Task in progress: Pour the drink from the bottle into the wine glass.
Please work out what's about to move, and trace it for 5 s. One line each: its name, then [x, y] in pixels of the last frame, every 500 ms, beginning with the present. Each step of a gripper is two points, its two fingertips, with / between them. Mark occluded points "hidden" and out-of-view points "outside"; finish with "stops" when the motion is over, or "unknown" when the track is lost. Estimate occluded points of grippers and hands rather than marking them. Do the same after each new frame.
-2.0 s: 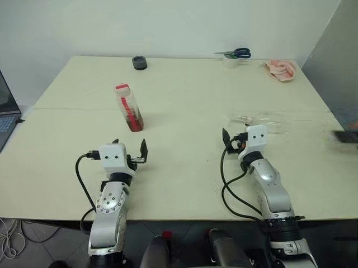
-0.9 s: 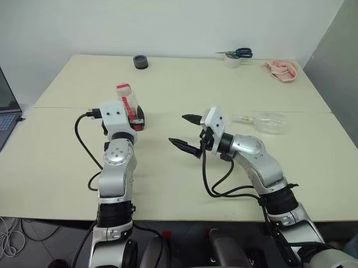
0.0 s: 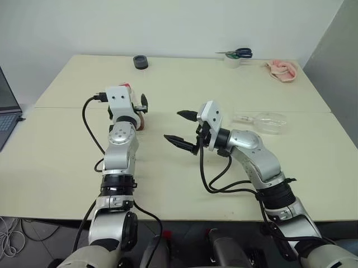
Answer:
clear drink bottle with red stripe: [130, 109] [133, 108] [150, 117] [174, 127] [175, 127] [178, 128] [178, 125] [182, 127] [184, 125] stops
white bottle cap with red stripe: [123, 89] [128, 87] [147, 95] [173, 105] [174, 106] [177, 107] [177, 103] [181, 108] [184, 104] stops
left gripper: [117, 95]/[143, 94] [123, 95]/[138, 94] [142, 103]/[158, 106] [167, 113]/[183, 122] [168, 113]/[185, 122] [172, 113]/[189, 121] [172, 109]/[191, 116] [177, 112]/[195, 119] stops
right gripper: [163, 135]/[177, 113] [166, 136]/[179, 113] [165, 124]/[180, 104] [163, 112]/[181, 94] [165, 110]/[179, 97] [169, 111]/[178, 99] [171, 108]/[175, 95] [171, 103]/[178, 79] [179, 104]/[196, 87] [177, 106]/[196, 92] [176, 106]/[186, 97]

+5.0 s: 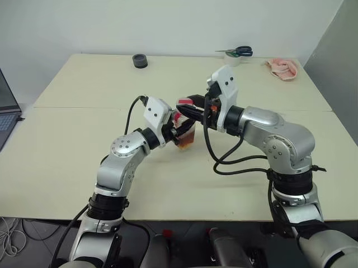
right gripper: [176, 106]/[186, 97] [181, 109]/[185, 97] [178, 117]/[178, 92] [183, 102]/[200, 80] [185, 107]/[207, 92] [180, 109]/[199, 99] [183, 111]/[194, 100] [185, 113]/[191, 98] [178, 121]/[183, 100] [182, 115]/[193, 95] [184, 113]/[199, 94]

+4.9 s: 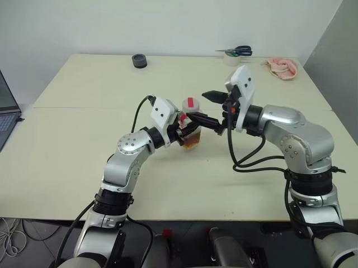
right gripper: [186, 114]/[201, 94] [177, 111]/[192, 94] [178, 107]/[194, 93] [184, 112]/[199, 95] [188, 114]/[202, 97] [180, 106]/[197, 91] [181, 103]/[191, 94] [186, 98]/[190, 95] [181, 103]/[192, 93] [179, 105]/[189, 95] [185, 109]/[191, 99]

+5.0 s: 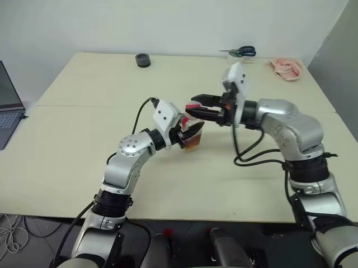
clear drink bottle with red stripe: [192, 127] [193, 127] [194, 126] [195, 126] [199, 126] [192, 122] [144, 111] [132, 110] [129, 110] [123, 113] [117, 114]
white bottle cap with red stripe: [194, 108] [196, 104] [199, 100] [213, 101] [271, 122] [278, 155] hidden hidden hidden hidden hidden
clear wine glass: hidden hidden hidden [259, 120] [263, 121] [261, 121] [263, 121] [264, 120] [266, 119] [263, 120] [259, 120]
left gripper: [186, 114]/[204, 122] [187, 114]/[205, 122] [188, 113]/[206, 121] [189, 113]/[208, 121] [193, 113]/[211, 121] [186, 108]/[203, 116] [134, 98]/[152, 101] [117, 110]/[137, 114] [109, 129]/[131, 133] [141, 134]/[161, 147] [179, 127]/[194, 148]
right gripper: [185, 109]/[191, 99] [189, 107]/[191, 95] [193, 105]/[192, 91] [208, 105]/[208, 93] [264, 119]/[276, 116] [252, 148]/[269, 142] [194, 149]/[208, 129] [194, 142]/[208, 124] [207, 133]/[223, 120] [223, 123]/[236, 121] [240, 113]/[247, 120]

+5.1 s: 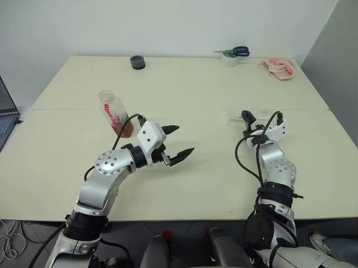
clear drink bottle with red stripe: [116, 114] [114, 115] [114, 115] [114, 115] [113, 115] [115, 115] [113, 115] [119, 113] [118, 113] [119, 113] [126, 106]
clear wine glass: [258, 120] [257, 119] [252, 117] [191, 102] [190, 116] [191, 116] [189, 117] [195, 116] stops
left gripper: [180, 127]/[195, 148] [178, 125]/[193, 146] [167, 120]/[183, 140] [158, 127]/[175, 145] [147, 132]/[166, 147] [137, 130]/[159, 142] [108, 135]/[133, 139] [89, 109]/[117, 116] [102, 104]/[126, 112] [106, 99]/[129, 106] [119, 93]/[136, 99]
right gripper: [243, 111]/[249, 118] [243, 108]/[249, 115] [240, 111]/[251, 108] [184, 111]/[191, 111] [184, 124]/[191, 124] [188, 129]/[204, 113] [211, 111]/[219, 82] [188, 115]/[195, 86] [187, 111]/[194, 83] [187, 108]/[196, 81] [198, 107]/[210, 83]

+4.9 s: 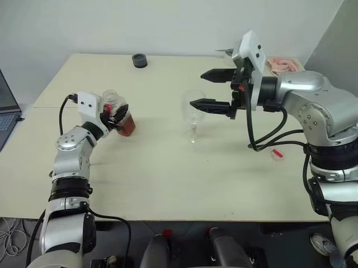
clear drink bottle with red stripe: [119, 113] [144, 86] [159, 76] [164, 77] [169, 74] [171, 71] [170, 67] [170, 66] [169, 66] [170, 64] [147, 74]
left gripper: [111, 100]/[128, 104] [142, 75]/[158, 84] [167, 61]/[175, 78] [180, 66]/[177, 81] [187, 67]/[178, 80] [189, 66]/[179, 79] [188, 61]/[179, 75] [187, 61]/[178, 74] [187, 61]/[178, 74] [187, 58]/[179, 72] [148, 64]/[157, 71]
right gripper: [190, 103]/[200, 76] [220, 118]/[237, 100] [232, 127]/[252, 113] [227, 125]/[249, 107] [222, 122]/[244, 102] [222, 120]/[244, 101] [221, 119]/[243, 99] [219, 119]/[241, 100] [218, 118]/[240, 98] [218, 118]/[240, 98] [214, 107]/[234, 86]

